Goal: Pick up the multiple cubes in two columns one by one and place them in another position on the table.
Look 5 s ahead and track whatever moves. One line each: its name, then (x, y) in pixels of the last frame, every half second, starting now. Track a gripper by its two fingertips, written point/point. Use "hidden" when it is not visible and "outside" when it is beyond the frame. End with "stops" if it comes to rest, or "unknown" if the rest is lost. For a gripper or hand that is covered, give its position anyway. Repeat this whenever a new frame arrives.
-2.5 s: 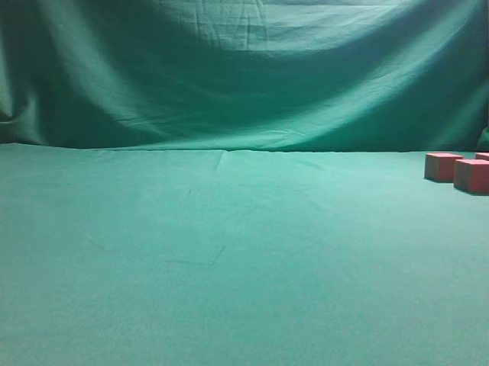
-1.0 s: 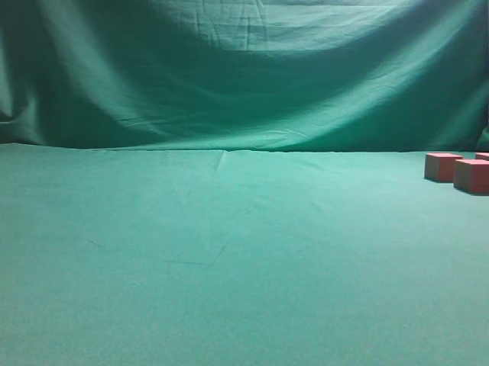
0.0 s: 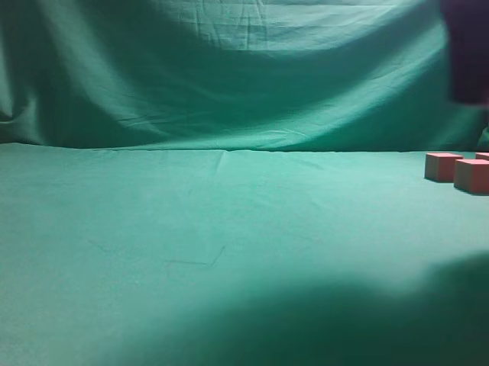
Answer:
pink cube: hidden hidden hidden (297, 158) (300, 165) (302, 172) stops
black gripper: (466, 101)/(487, 100) (405, 124)/(428, 121) (344, 147)/(369, 143) (284, 169)/(310, 164) (277, 177)/(315, 168) (272, 184)/(323, 171) (260, 135)/(317, 127) (249, 73)/(305, 72) outside outside outside

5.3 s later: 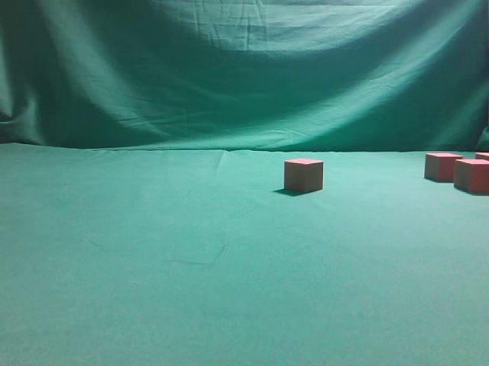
pink cube: hidden hidden hidden hidden (283, 44) (243, 120) (239, 153) (247, 171) (255, 170) (260, 170) (261, 170)
black gripper: outside outside outside outside (272, 56)/(291, 56) (239, 133)/(247, 129) (238, 167)/(242, 161) (247, 185)/(250, 177) (255, 185)/(256, 176) (260, 189)/(267, 166) (242, 106)/(271, 90)

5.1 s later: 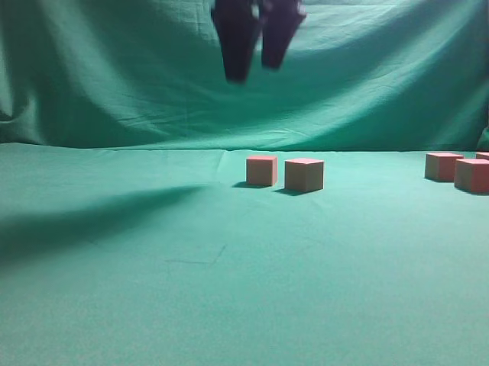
pink cube: hidden hidden hidden hidden hidden hidden hidden hidden hidden (246, 42) (197, 115)
black gripper: (236, 81)/(271, 68) outside outside outside outside outside outside outside outside (226, 39)/(262, 32) (178, 114)/(211, 109)

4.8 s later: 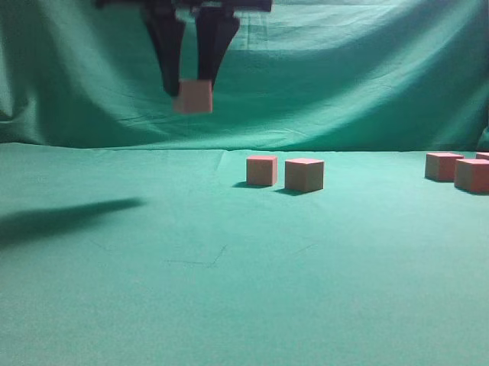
pink cube: (193, 97) (201, 135) (209, 168) stops
black gripper: (173, 95)/(206, 90) (183, 135)/(216, 130) (192, 169)/(224, 163) (191, 169)/(224, 164) (192, 174)/(225, 169) (175, 163)/(231, 156) (172, 39)/(236, 35) outside outside outside outside

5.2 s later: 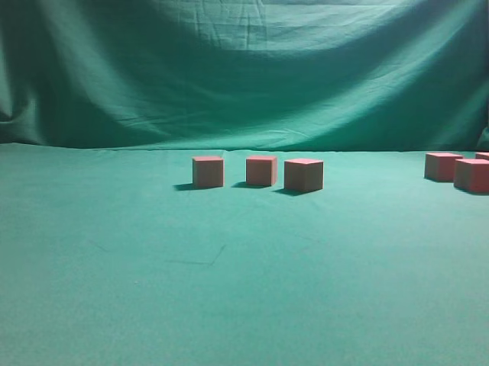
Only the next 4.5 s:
pink cube: hidden hidden hidden (303, 36) (225, 87) (163, 138) (175, 149) (176, 164) (177, 171) (178, 176)
black gripper: outside outside outside (274, 53)/(321, 49) (199, 104)/(245, 102) (140, 154)/(183, 154) (154, 163)/(194, 167) (157, 179)/(196, 181) (157, 185)/(196, 187) (157, 190)/(196, 192)

